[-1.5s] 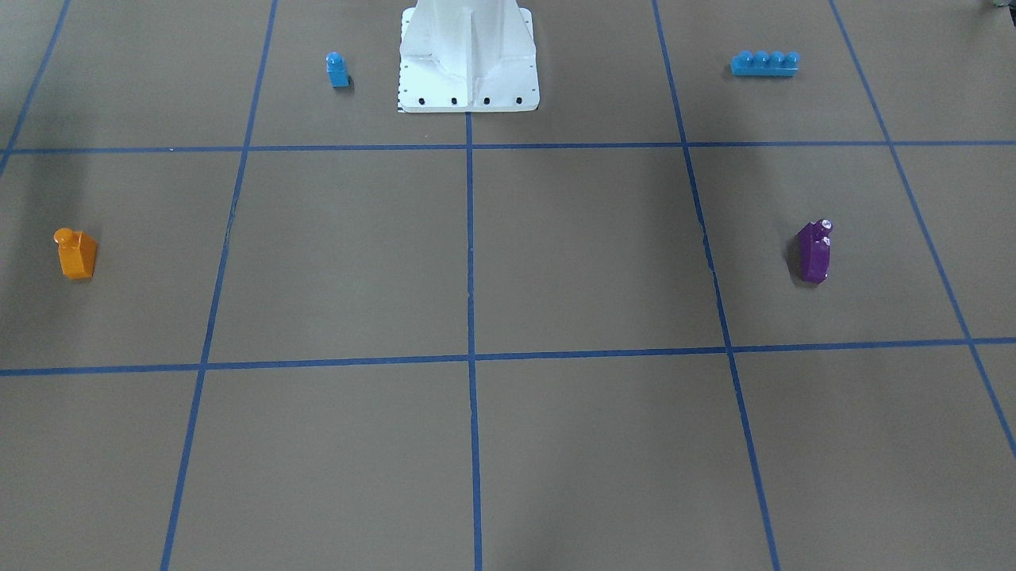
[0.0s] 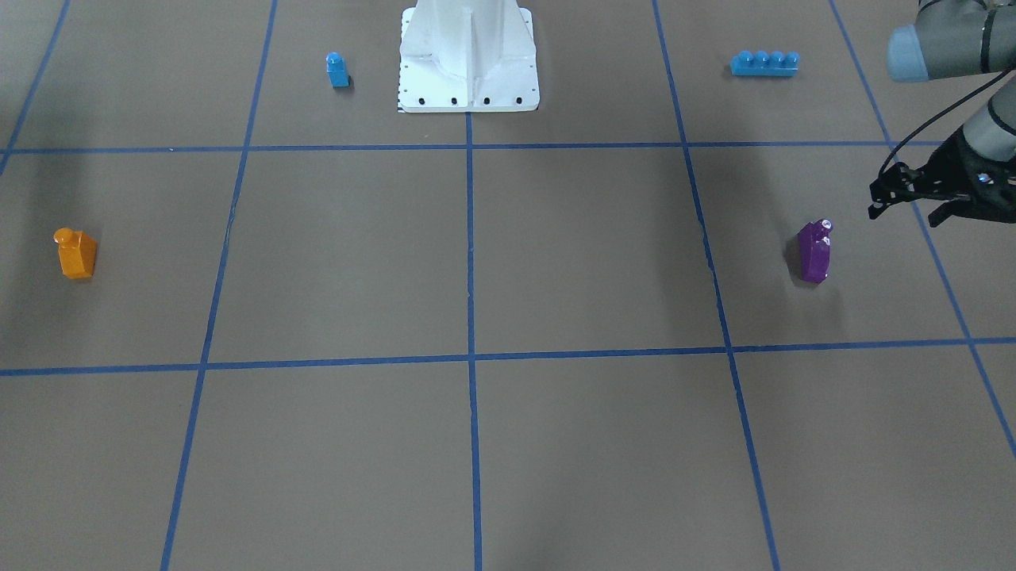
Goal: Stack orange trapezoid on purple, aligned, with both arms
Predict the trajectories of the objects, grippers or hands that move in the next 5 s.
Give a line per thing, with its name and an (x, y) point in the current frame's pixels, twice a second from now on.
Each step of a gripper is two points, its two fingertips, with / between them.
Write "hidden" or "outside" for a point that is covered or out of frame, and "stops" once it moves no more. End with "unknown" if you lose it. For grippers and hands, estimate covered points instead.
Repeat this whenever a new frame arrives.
purple trapezoid block: (814, 252) (812, 252) (810, 252) (789, 248) (715, 231) (629, 231) (534, 240) (477, 248) (472, 251) stops
robot's left gripper: (931, 223)/(875, 216) (863, 239)/(810, 229) (836, 246)/(797, 238) (816, 241)/(796, 237) (755, 222)/(735, 219) (607, 210)/(587, 208) (511, 228)/(491, 229) (476, 238)/(456, 239) (473, 244)/(453, 245) stops

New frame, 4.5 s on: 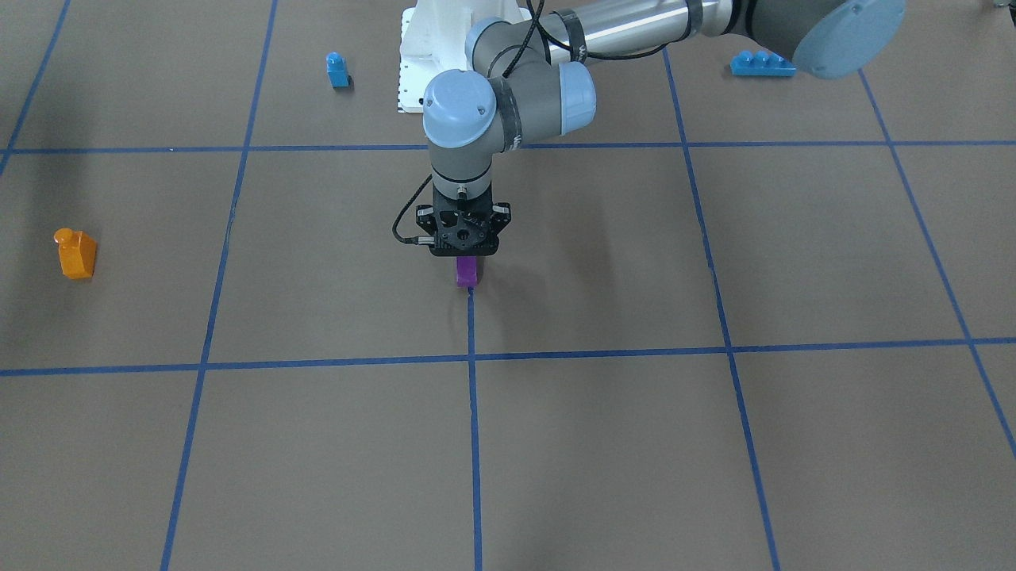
orange trapezoid block: (75, 254) (75, 254) (75, 254) (75, 254) (75, 254) (75, 254) (75, 254) (78, 254) (100, 255) (142, 253) (245, 241)
robot's left gripper: (475, 248)/(455, 248) (475, 246)/(455, 246) (486, 243)/(439, 243) (538, 196)/(479, 189) (719, 143)/(657, 128) (803, 146)/(741, 124) (808, 149)/(746, 127) (807, 154)/(745, 133) (805, 155)/(743, 135) (834, 155)/(769, 141) (906, 159)/(839, 143)
robot's right gripper: outside outside outside outside outside (62, 233)/(1, 242) (85, 246)/(27, 256) (88, 249)/(41, 257) (89, 251)/(68, 255) (137, 252)/(115, 256) (256, 239)/(234, 242)

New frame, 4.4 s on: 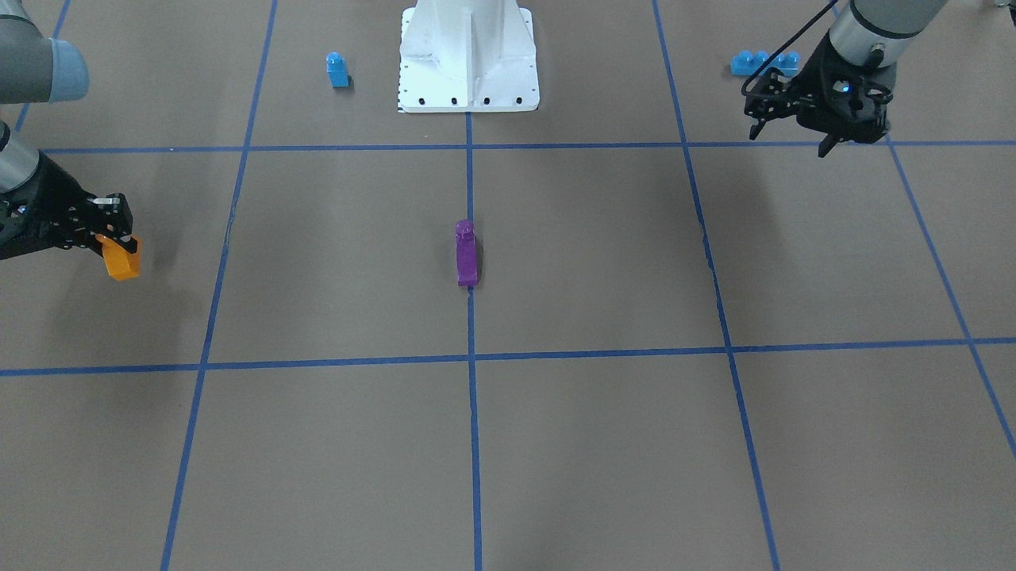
orange trapezoid block: (117, 255) (221, 244) (324, 232) (427, 221) (446, 224) (457, 227) (457, 229) stops
robot's left gripper: (817, 154)/(754, 138) (894, 160)/(827, 145) (917, 156)/(852, 139) (917, 157)/(852, 140) stops
robot's right gripper: (121, 252)/(99, 257) (221, 243)/(199, 246) (368, 223)/(346, 223) (462, 228)/(441, 225) (470, 230)/(449, 227) (468, 235)/(447, 232) (468, 237)/(447, 234) (467, 239)/(446, 235) (468, 240)/(447, 237) (472, 245)/(452, 242) (474, 246)/(453, 243)

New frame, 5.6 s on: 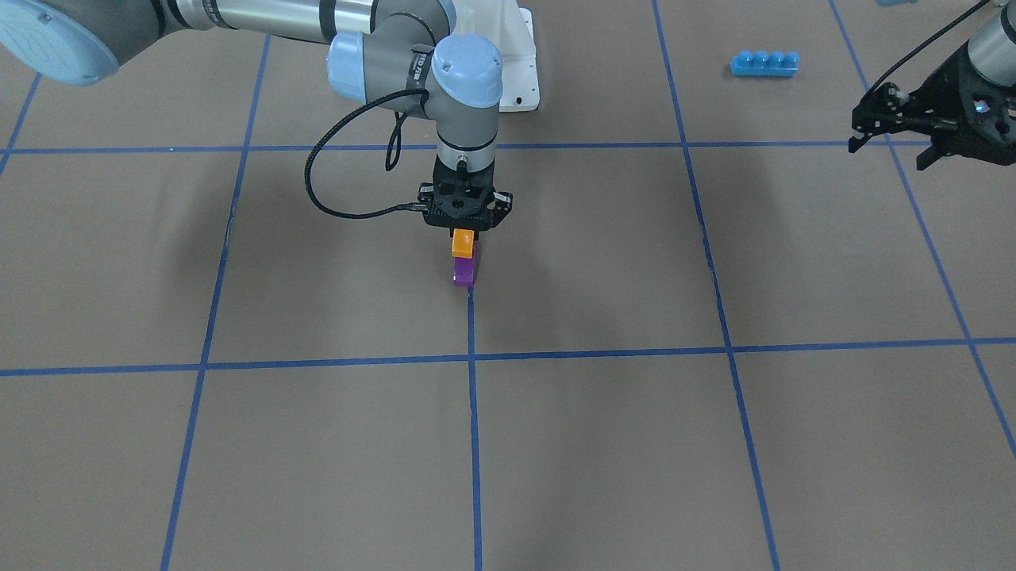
robot's left gripper: (916, 165)/(852, 149) (916, 165)/(853, 148) (925, 165)/(861, 150) (1010, 180)/(943, 164) outside/(1014, 157) outside stops
robot's right gripper: (472, 246)/(452, 244) (489, 244)/(437, 237) (482, 253)/(424, 245) (407, 260)/(342, 255) (192, 270)/(117, 274) outside outside outside stops

